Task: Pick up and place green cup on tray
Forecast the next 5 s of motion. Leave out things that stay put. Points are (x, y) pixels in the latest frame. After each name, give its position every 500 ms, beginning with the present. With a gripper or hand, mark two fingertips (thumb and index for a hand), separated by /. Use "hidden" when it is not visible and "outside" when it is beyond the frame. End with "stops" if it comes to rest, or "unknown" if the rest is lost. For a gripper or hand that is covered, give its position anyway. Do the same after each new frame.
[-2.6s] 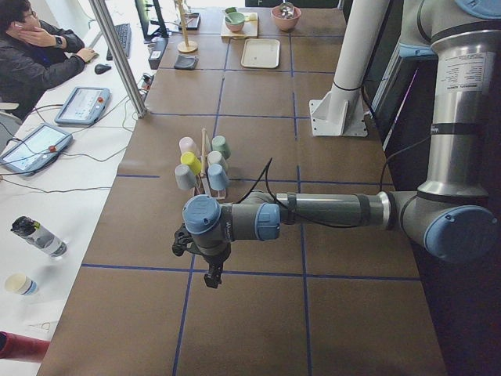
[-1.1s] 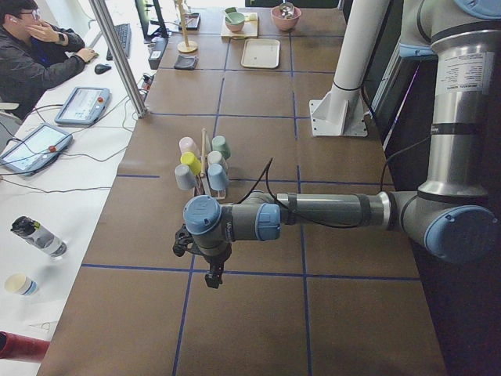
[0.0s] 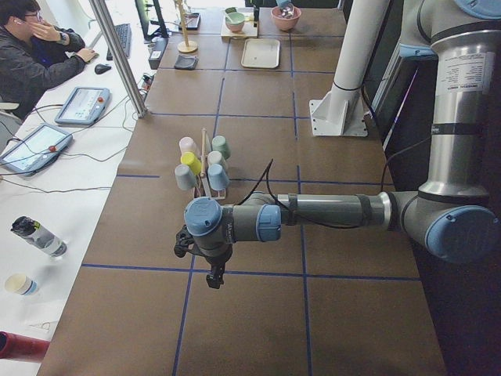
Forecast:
cream rectangular tray: (261, 53) (261, 53) (261, 53) (261, 53) (261, 53) (264, 53) (263, 54) (259, 56) (254, 58) (248, 76) (241, 94)
human hand on the left: (41, 21)/(31, 24) (39, 18)/(27, 21) (40, 19)/(27, 21) (40, 19)/(28, 21) (41, 20)/(30, 22) (43, 23)/(32, 24) (44, 25)/(33, 27) (45, 26)/(33, 29) (46, 28)/(33, 32) stops
robot's right gripper: (256, 29)/(256, 24) (260, 35)/(259, 30) (262, 40)/(262, 35) (263, 42)/(263, 39) (264, 42)/(264, 40) (264, 41)/(264, 41) (263, 42)/(263, 41) (262, 42)/(262, 41) (255, 43)/(255, 43) (245, 59)/(245, 58) (243, 77)/(243, 77)

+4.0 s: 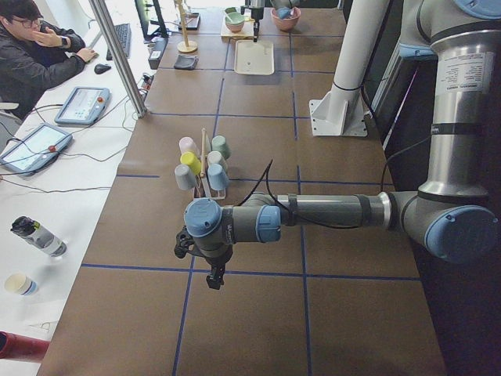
cream rectangular tray: (254, 57) (248, 75) (241, 93) (244, 106) (249, 114) stops
robot's right gripper: (256, 43)/(256, 43) (245, 58)/(245, 58) (243, 77)/(243, 77) (249, 91)/(249, 91) (253, 96)/(253, 96) (255, 98)/(255, 97) (255, 98)/(255, 97) (254, 97)/(254, 96) (254, 96)/(254, 96) (254, 97)/(254, 94) (247, 84)/(247, 76)

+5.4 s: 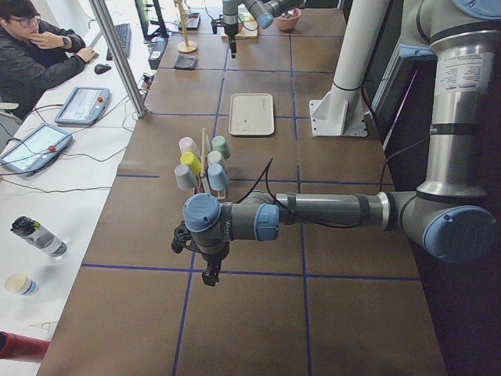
robot's left gripper: (216, 279)/(226, 252) (215, 278)/(225, 251) (205, 271)/(217, 245) (181, 247)/(197, 223) (177, 198)/(197, 181) (174, 151)/(196, 142) (185, 129)/(207, 124) (197, 123)/(220, 124) (207, 118)/(229, 123) (210, 118)/(231, 125) (215, 124)/(234, 132)
robot's right gripper: (235, 61)/(233, 52) (233, 25)/(228, 17) (248, 5)/outside outside stops

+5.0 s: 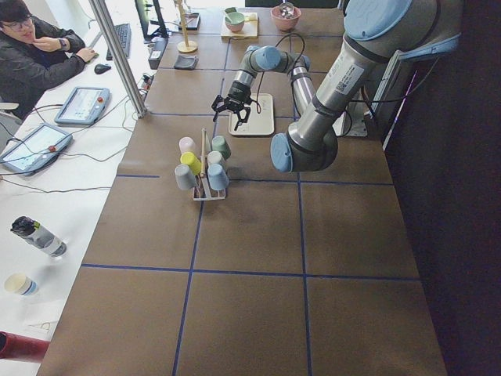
green cup: (222, 147) (222, 147) (222, 147) (222, 147) (222, 147) (222, 147) (222, 147) (220, 144) (218, 140) (217, 132) (216, 119)
human hand on the left: (37, 38)/(33, 32) (37, 38)/(33, 36) (37, 37)/(32, 40) (38, 36)/(32, 42) (38, 36)/(32, 41) (38, 36)/(32, 39) (38, 36)/(32, 40) (44, 39)/(38, 44) (54, 44)/(47, 47) stops
robot's left gripper: (215, 124)/(234, 132) (217, 129)/(236, 136) (216, 134)/(235, 141) (214, 139)/(232, 147) (214, 144)/(232, 152) (214, 151)/(232, 158) (213, 151)/(230, 159) (213, 151)/(227, 157) (211, 146)/(224, 152) (210, 136)/(223, 143) (208, 121)/(221, 129)

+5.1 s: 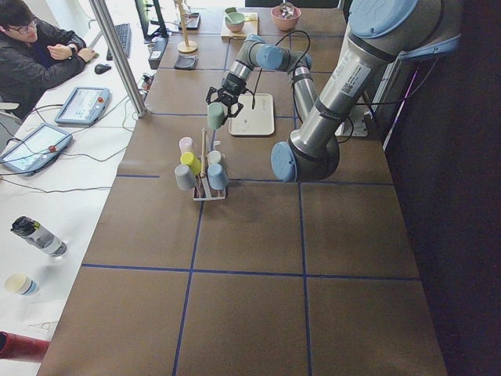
green cup: (216, 116) (220, 107) (223, 100) (227, 95) (230, 92) (233, 90) (238, 88) (243, 85) (244, 88) (241, 95) (239, 103)
human hand on the left: (55, 45)/(47, 48) (48, 45)/(41, 51) (43, 45)/(38, 52) (43, 45)/(38, 52) (40, 40)/(33, 46) (36, 29)/(26, 36) (36, 28)/(26, 34) stops
robot's left gripper: (208, 117)/(222, 125) (211, 105)/(226, 112) (213, 101)/(227, 106) (216, 91)/(228, 93) (221, 91)/(232, 87) (224, 90)/(234, 83) (231, 86)/(241, 78) (236, 84)/(245, 76) (234, 88)/(241, 80) (231, 96)/(238, 88) (230, 105)/(236, 97)

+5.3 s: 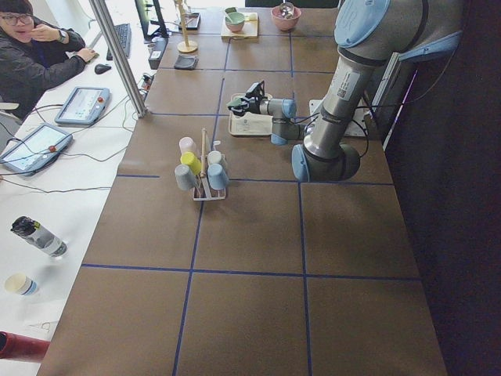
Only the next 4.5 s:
robot's left gripper: (229, 107)/(236, 100) (230, 105)/(237, 97) (231, 103)/(238, 95) (231, 104)/(239, 97) (231, 110)/(242, 102) (233, 109)/(245, 100) (232, 98)/(244, 89) (221, 98)/(234, 90) (217, 94)/(230, 87) (210, 102)/(225, 95)

